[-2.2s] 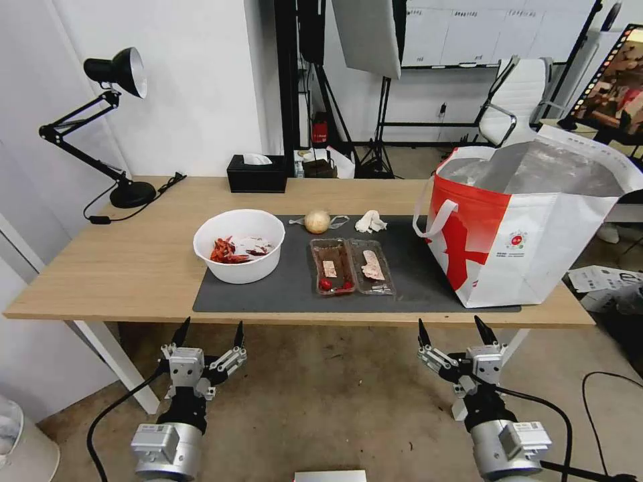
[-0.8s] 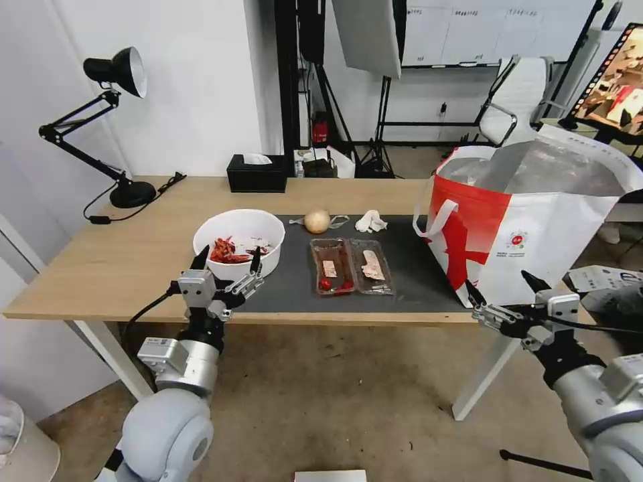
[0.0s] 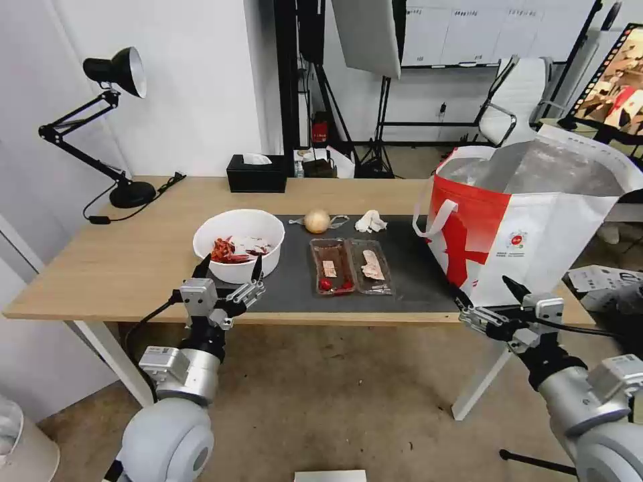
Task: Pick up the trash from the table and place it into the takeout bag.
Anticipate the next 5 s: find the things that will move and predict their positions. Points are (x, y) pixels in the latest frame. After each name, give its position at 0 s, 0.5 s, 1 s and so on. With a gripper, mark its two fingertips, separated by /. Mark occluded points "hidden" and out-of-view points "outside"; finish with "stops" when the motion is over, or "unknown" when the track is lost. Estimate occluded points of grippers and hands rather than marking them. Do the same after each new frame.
clear plastic clamshell food container: (351, 267) (351, 267) (351, 267) (351, 267) (351, 267) (351, 267) (348, 266) (339, 260) (338, 260) (335, 266) (338, 270)
robot's left gripper: (208, 257)/(260, 257) (205, 258)/(258, 258) (199, 262)/(252, 262) (185, 268)/(239, 267) (184, 269)/(237, 268) (188, 274)/(240, 272) (189, 278)/(241, 276) (192, 279)/(243, 278) (190, 281)/(241, 279) (186, 281)/(237, 278) (184, 281)/(237, 279)
robot's right gripper: (508, 279)/(455, 285) (467, 272)/(428, 267) (412, 250)/(381, 236) (364, 274)/(338, 247) (363, 289)/(339, 260) (360, 296)/(337, 266) (354, 294)/(332, 264) (359, 279)/(336, 252) (361, 266)/(333, 247) (350, 280)/(322, 261) (363, 297)/(338, 272)

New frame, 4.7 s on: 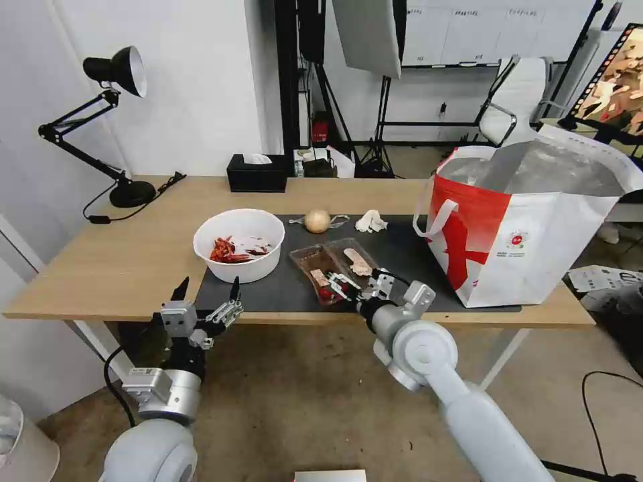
clear plastic clamshell food container: (337, 269) (339, 270) (321, 267) (321, 271) stops
robot's left gripper: (186, 280)/(238, 278) (184, 282)/(237, 279) (179, 283)/(233, 280) (170, 284)/(226, 281) (169, 285)/(225, 282) (194, 291)/(245, 289) (212, 289)/(260, 288) (260, 298)/(297, 291) (285, 293)/(316, 282) (292, 289)/(321, 275) (303, 290)/(330, 272)
robot's right gripper: (356, 293)/(328, 272) (366, 295)/(342, 269) (353, 261)/(320, 256) (330, 283)/(301, 268) (334, 233)/(305, 244) (317, 243)/(313, 250) (309, 253)/(309, 253) (312, 260)/(312, 261) (317, 266)/(317, 266) stops

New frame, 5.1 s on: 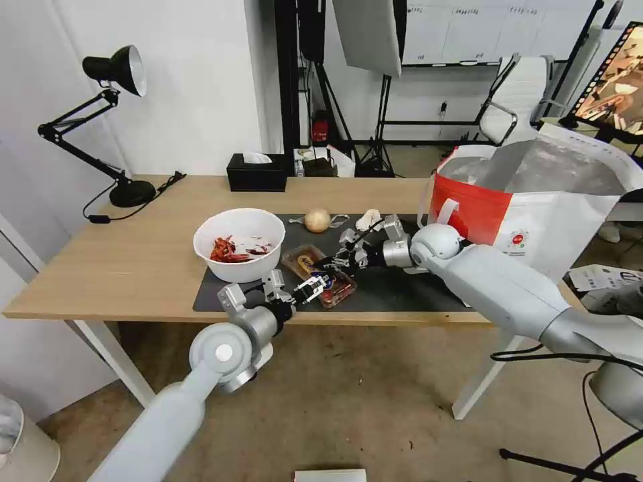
clear plastic clamshell food container: (320, 275) (320, 275) (318, 275) (315, 254) (323, 182) (442, 101) (528, 119) (522, 146) hidden hidden hidden
robot's left gripper: (305, 291)/(331, 273) (308, 286)/(324, 273) (310, 279)/(312, 278) (307, 264)/(307, 264) (290, 191)/(291, 191) (416, 104)/(416, 104) (506, 129)/(506, 129) (498, 154)/(499, 154) (484, 147)/(510, 161) (399, 175)/(444, 199) (276, 228)/(320, 248)
robot's right gripper: (316, 265)/(316, 265) (315, 265)/(315, 265) (313, 265)/(313, 265) (345, 190)/(334, 191) (419, 233)/(382, 240) (446, 296)/(400, 305) (448, 303)/(402, 313) (441, 308)/(396, 319) (443, 306)/(398, 318) (475, 296)/(426, 306) (509, 288)/(453, 292)

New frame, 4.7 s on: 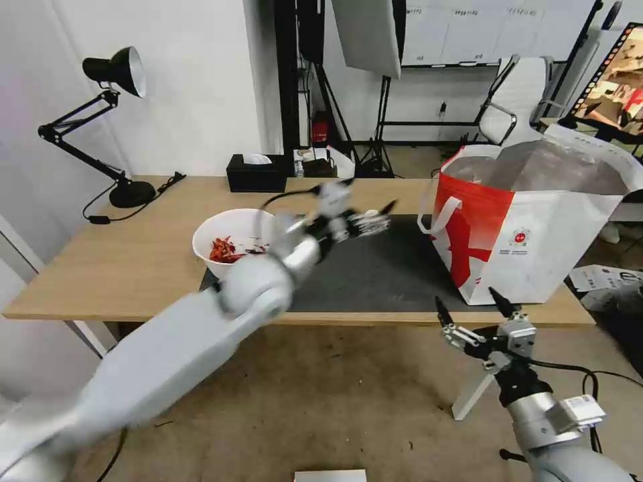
robot's left gripper: (350, 181)/(393, 203) (254, 257)/(300, 275) (237, 287)/(284, 300) (242, 294)/(289, 307) (244, 295)/(291, 308) (240, 294)/(287, 307) (230, 294)/(277, 305) (223, 296)/(271, 305) (221, 298)/(268, 306) (223, 303)/(271, 311) (225, 304)/(272, 313)
robot's right gripper: (490, 290)/(438, 299) (518, 295)/(462, 297) (498, 323)/(445, 325) (490, 325)/(438, 327) (488, 326)/(436, 328) (471, 320)/(421, 322) (408, 251)/(369, 257) (385, 204)/(349, 205) (386, 210)/(353, 209) (387, 220)/(358, 218) (379, 225)/(367, 224)

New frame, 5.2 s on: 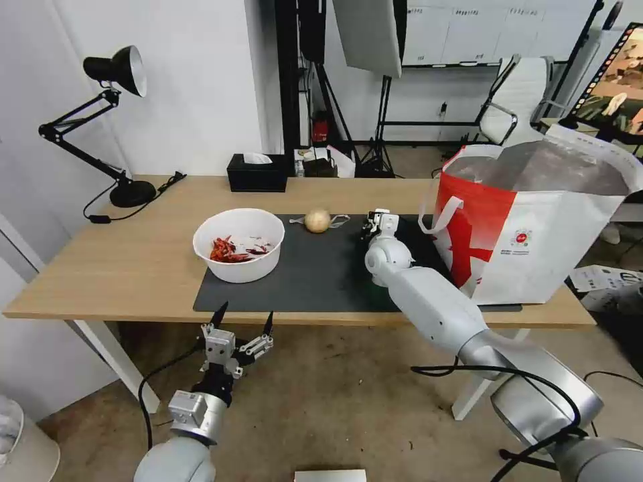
crumpled white tissue: (374, 220) (376, 219) (454, 160) (532, 101) (535, 118) hidden hidden hidden hidden hidden hidden
robot's right gripper: (375, 225)/(371, 224) (373, 223)/(373, 223) (378, 188)/(378, 188) (503, 106)/(503, 106) (539, 129)/(523, 126) (551, 143)/(505, 136) (498, 150)/(450, 146) (472, 261)/(428, 269) (461, 314)/(418, 323) (457, 319)/(414, 327) (455, 320)/(413, 328)

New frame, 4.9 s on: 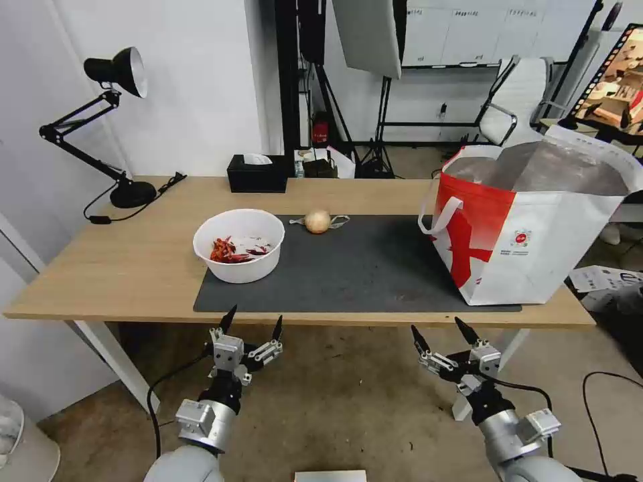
onion in mesh net: (318, 221) (318, 221) (318, 221) (318, 221) (318, 221) (330, 208) (343, 194) (411, 139) (499, 128) (516, 141) hidden
robot's left gripper: (234, 308)/(281, 318) (232, 309)/(280, 319) (223, 311)/(271, 319) (212, 315)/(261, 322) (208, 315)/(257, 321) (207, 316)/(256, 322) (206, 314)/(256, 320) (206, 311)/(257, 318) (213, 313)/(263, 320) (219, 315)/(268, 323) (221, 316)/(271, 324)
robot's right gripper: (456, 320)/(414, 328) (437, 306)/(396, 315) (381, 232)/(346, 240) (333, 201)/(302, 206) (330, 214)/(299, 219) (326, 218)/(308, 221) (329, 207)/(327, 207) (395, 139)/(392, 139) (512, 126)/(509, 125) (540, 143)/(519, 142) (552, 146)/(498, 144)

